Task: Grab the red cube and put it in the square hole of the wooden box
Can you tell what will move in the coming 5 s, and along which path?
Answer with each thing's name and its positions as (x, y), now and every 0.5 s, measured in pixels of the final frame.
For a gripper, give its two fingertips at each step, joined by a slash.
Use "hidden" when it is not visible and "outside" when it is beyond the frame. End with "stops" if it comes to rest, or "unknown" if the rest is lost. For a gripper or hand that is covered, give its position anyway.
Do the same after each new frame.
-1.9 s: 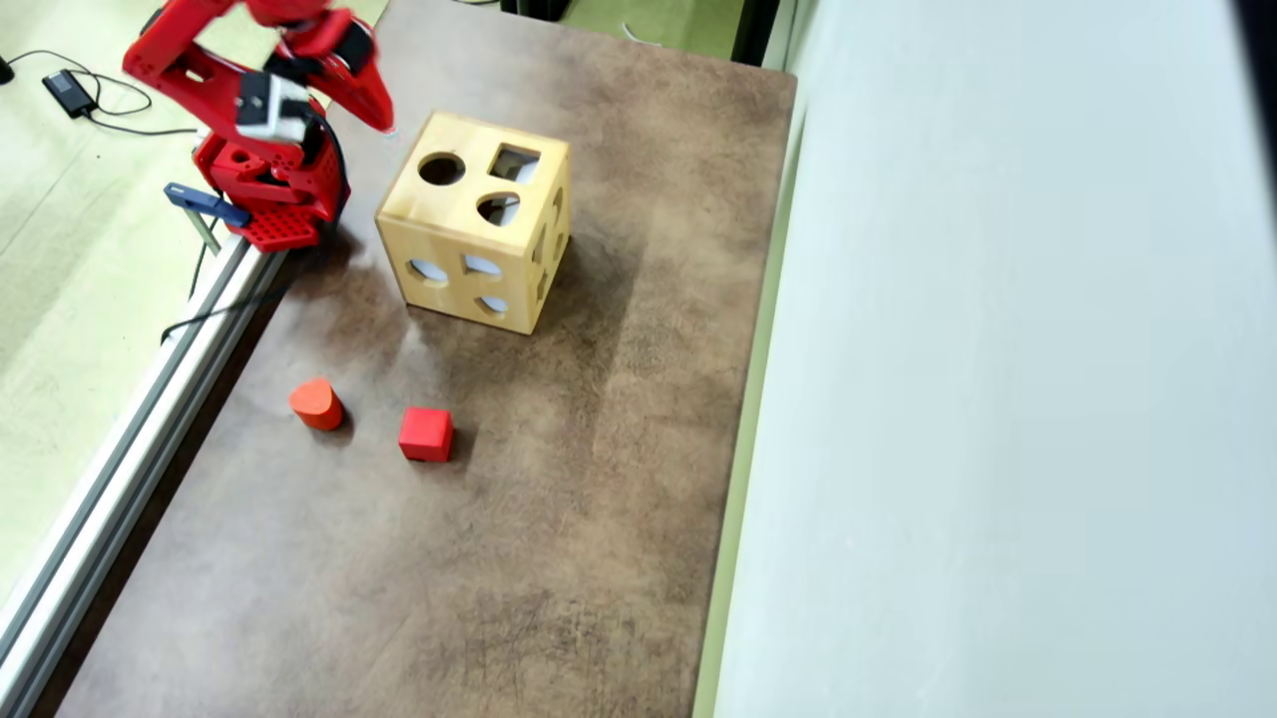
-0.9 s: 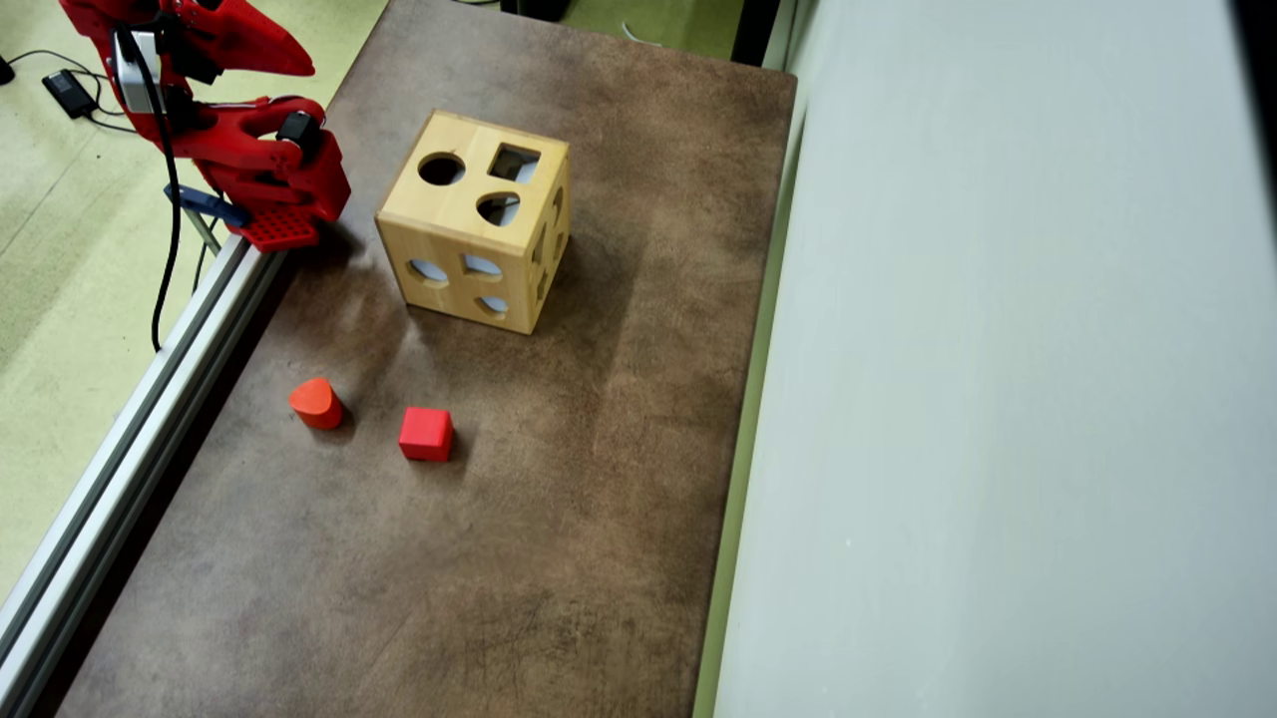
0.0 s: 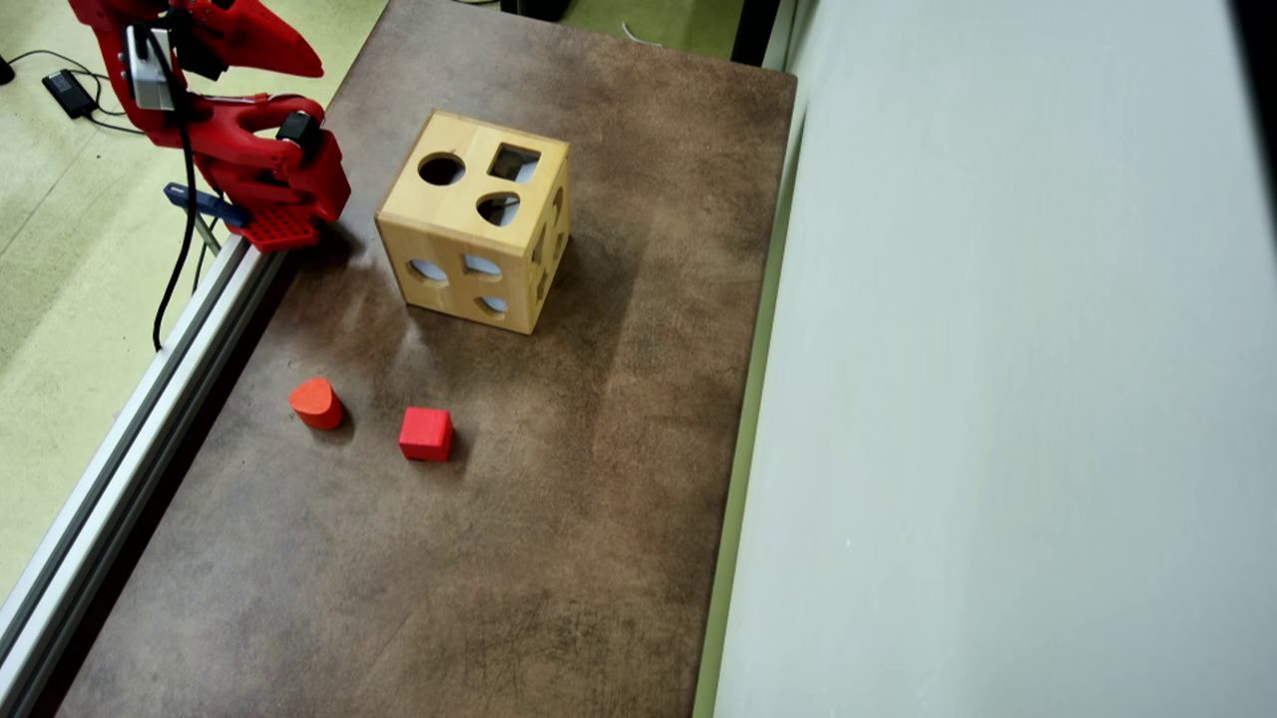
gripper: (331, 78)/(331, 77) (409, 115)/(410, 115) (368, 346)/(369, 347) (396, 399)/(397, 399) (418, 401)/(422, 402) (391, 398)/(445, 413) (393, 400)/(447, 416) (403, 420)/(456, 436) (404, 423)/(457, 439) (404, 423)/(457, 439) (408, 432)/(461, 448)

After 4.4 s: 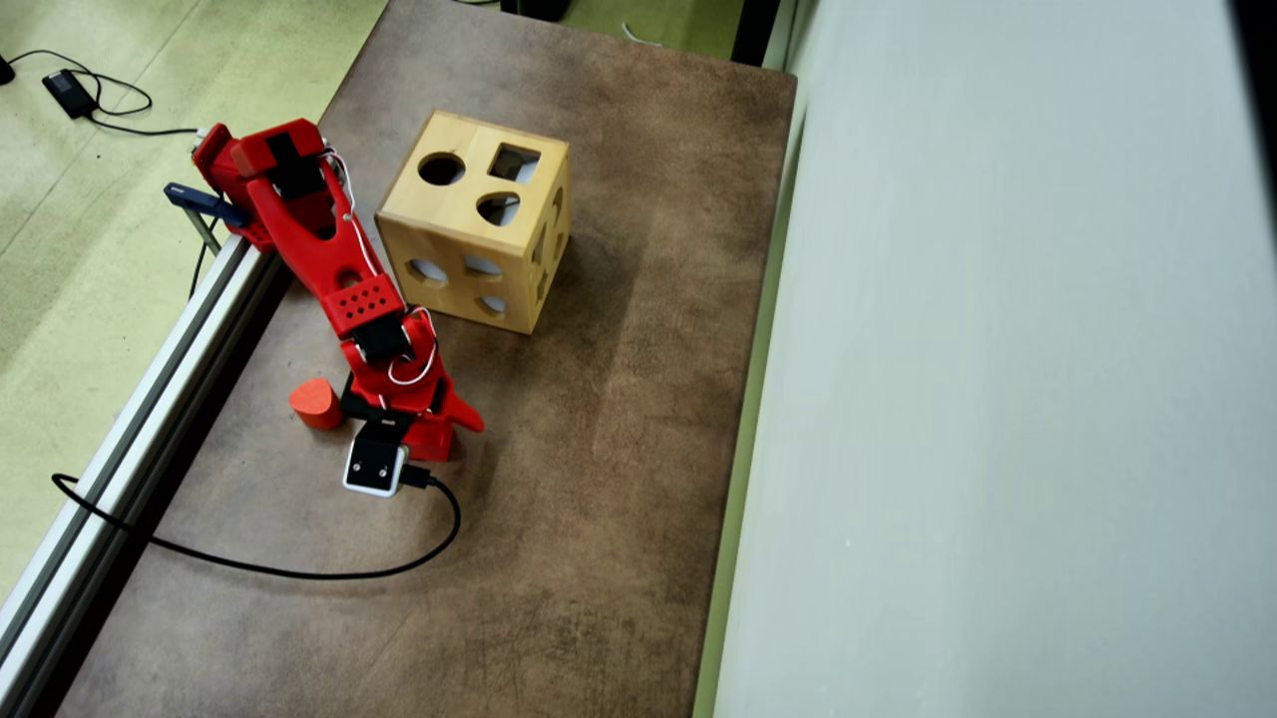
red cube: (425, 435) (426, 436) (428, 436) (424, 426) (400, 370) (403, 302) (456, 215) (486, 147) (496, 161) (511, 166) (513, 160)
gripper: (404, 423)/(457, 439) (408, 432)/(461, 448) (408, 432)/(437, 441) (407, 431)/(434, 439) (377, 364)/(404, 378) (368, 296)/(395, 308) (448, 212)/(476, 216) (464, 142)/(492, 144) (468, 153)/(496, 157) (493, 154)/(520, 159) (493, 149)/(521, 155)

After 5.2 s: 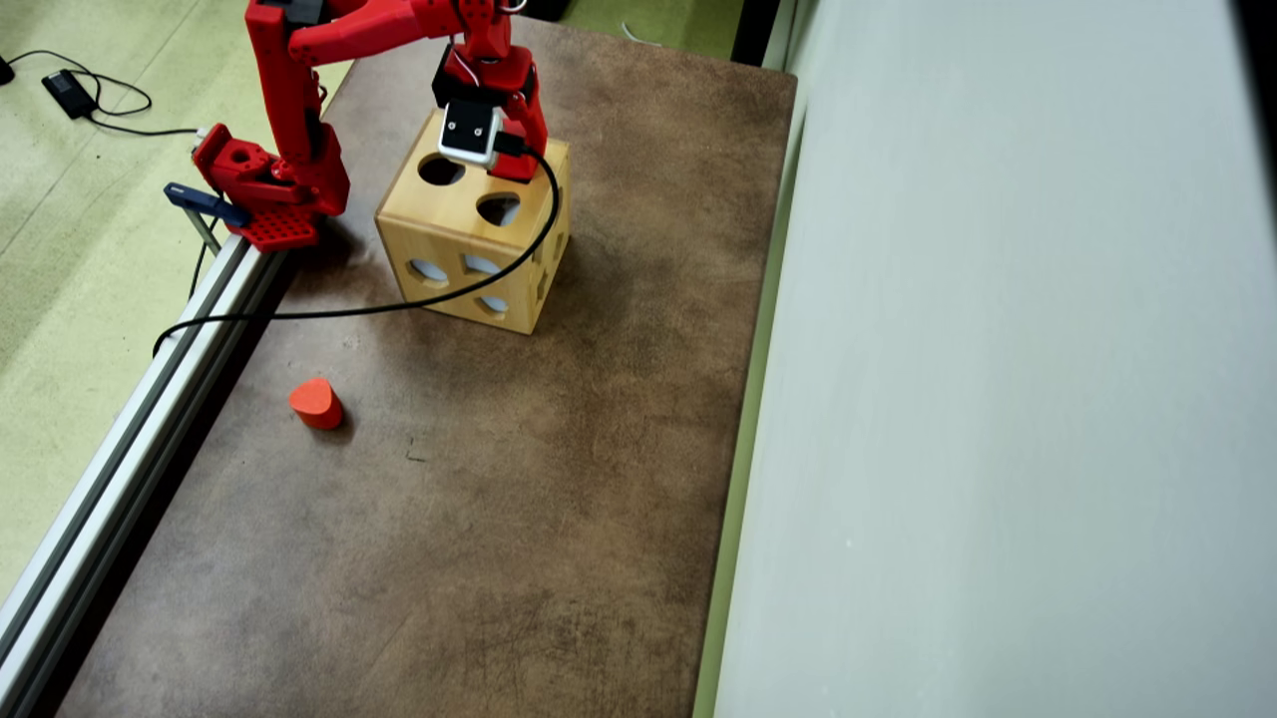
gripper: (493, 150)/(521, 157) (492, 152)/(518, 160) (492, 149)/(519, 157) (493, 141)/(520, 150) (493, 144)/(519, 154) (493, 146)/(519, 155) (493, 146)/(519, 155) (493, 144)/(520, 153) (488, 135)/(525, 146) (455, 57)/(486, 51) (325, 10)/outside

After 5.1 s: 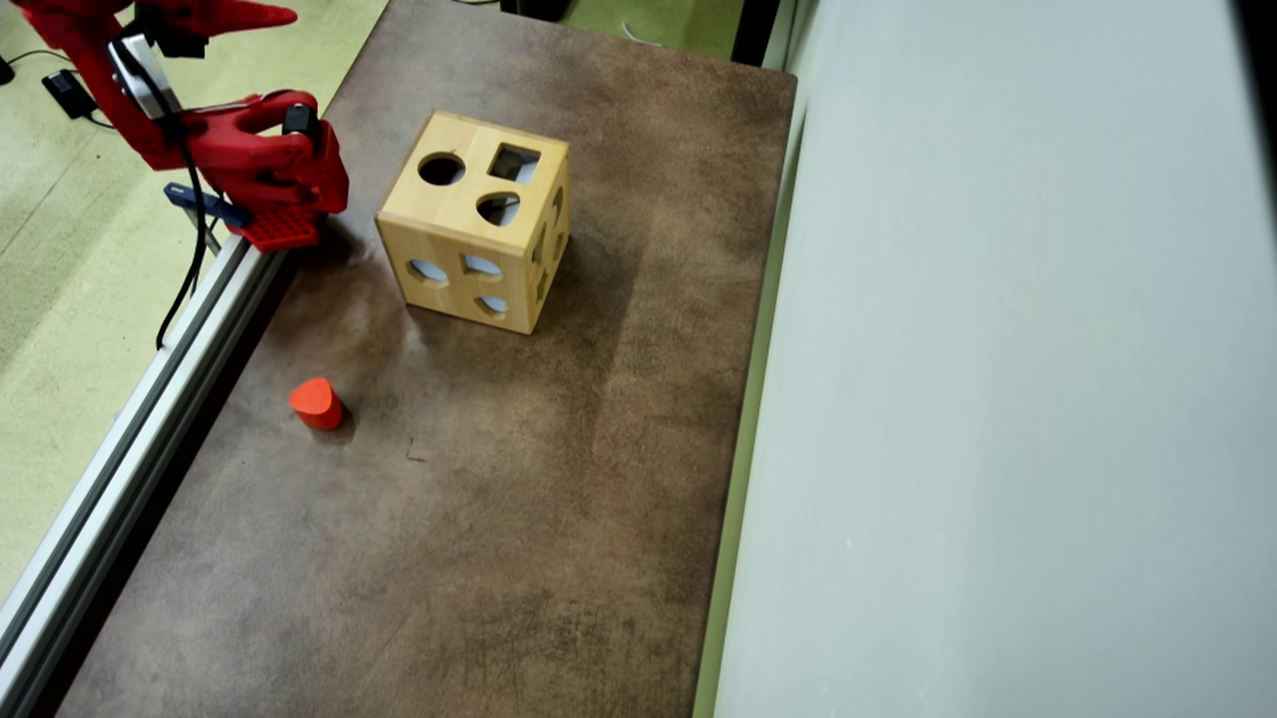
gripper: (312, 24)/(309, 1) (301, 53)/(288, 33) (297, 60)/(295, 59) (312, 80)/(312, 79) stops

